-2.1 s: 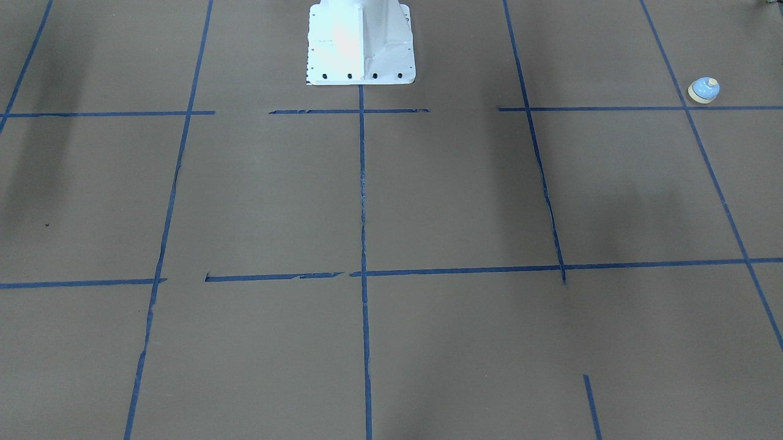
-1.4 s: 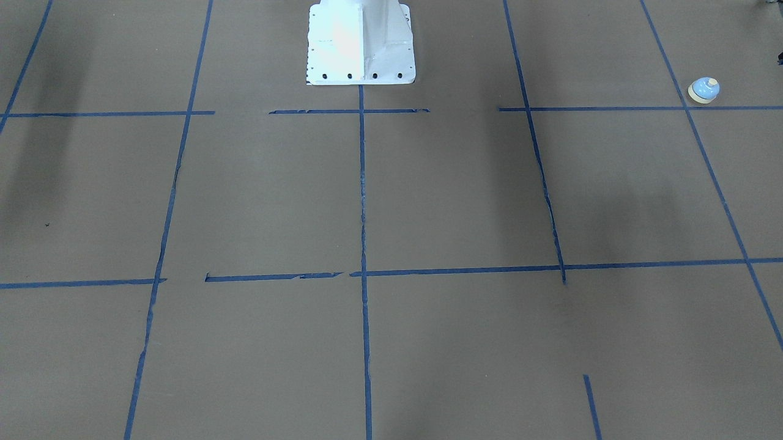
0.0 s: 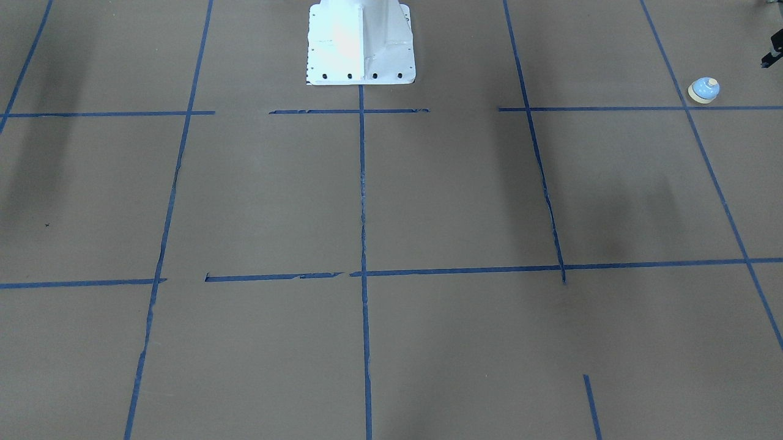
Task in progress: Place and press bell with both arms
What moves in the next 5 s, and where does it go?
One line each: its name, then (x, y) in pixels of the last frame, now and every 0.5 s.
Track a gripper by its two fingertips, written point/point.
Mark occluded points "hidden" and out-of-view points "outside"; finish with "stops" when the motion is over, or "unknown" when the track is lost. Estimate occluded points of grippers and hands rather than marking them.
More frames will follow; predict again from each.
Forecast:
small blue bell: (703, 90) (703, 90) (703, 90) (703, 90) (703, 90) (703, 90) (703, 90) (703, 90) (675, 102) (637, 118) (575, 142)
robot's left gripper: outside/(767, 64) outside/(744, 94) (758, 110)/(722, 104) (737, 111)/(703, 105) (733, 97)/(699, 92) (724, 93)/(691, 89) (725, 92)/(691, 88) (725, 91)/(693, 87) (714, 95)/(691, 92) (673, 113)/(651, 108) (550, 137)/(529, 133)

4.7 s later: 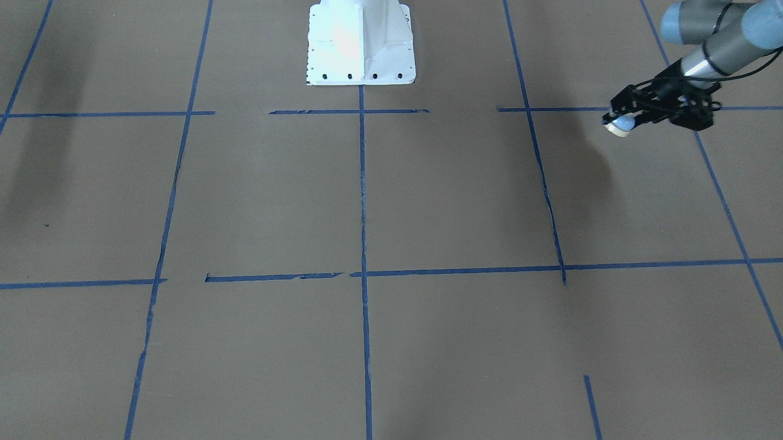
small blue bell: (620, 125) (537, 156) (453, 187) (369, 218) stops
robot's left gripper: (629, 126)/(608, 120) (492, 148)/(469, 147) (404, 193)/(376, 197) (383, 211)/(355, 218) (378, 211)/(351, 219) (383, 208)/(344, 219) (382, 192)/(340, 204) (415, 157)/(373, 166) (460, 142)/(419, 149) (513, 127)/(472, 132) (527, 124)/(487, 131)
robot's right gripper: outside outside outside outside outside outside outside (54, 142)/(5, 152) (285, 159)/(238, 159) (367, 183)/(329, 178) (367, 199)/(367, 199)

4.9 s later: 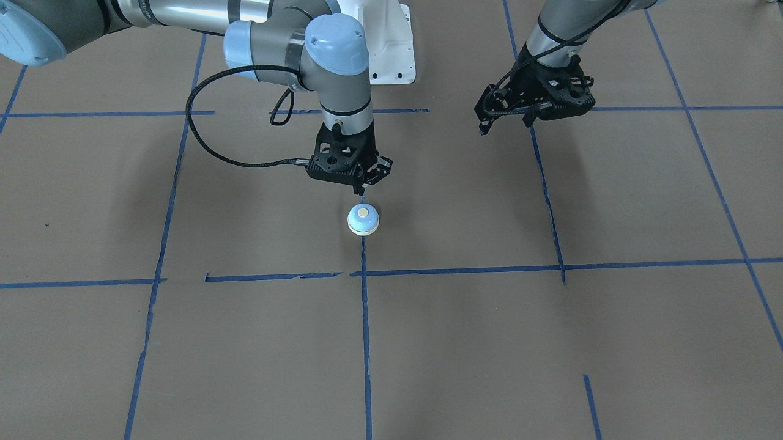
robot's left gripper: (524, 124)/(484, 131) (530, 123)/(490, 132) (530, 122)/(490, 131) (530, 123)/(490, 132) (529, 123)/(489, 132) (529, 120)/(488, 128) (528, 118)/(488, 125) (529, 117)/(488, 125) (529, 118)/(489, 126) (537, 119)/(495, 124) (607, 113)/(561, 112)
robot's right gripper: (365, 196)/(357, 195) (366, 209)/(366, 209) (362, 211)/(362, 211) (361, 210)/(361, 210) (365, 215)/(365, 215) (364, 216)/(364, 216) (363, 218)/(363, 218) (365, 217)/(365, 217) (334, 195)/(334, 195) (242, 174)/(240, 174) (122, 164)/(87, 166)

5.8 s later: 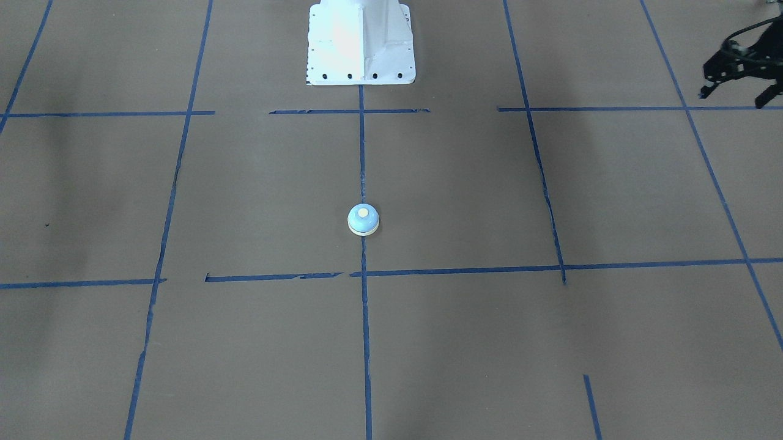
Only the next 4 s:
robot's left gripper: outside/(753, 97) outside outside outside outside outside outside outside/(772, 85) outside/(770, 85)

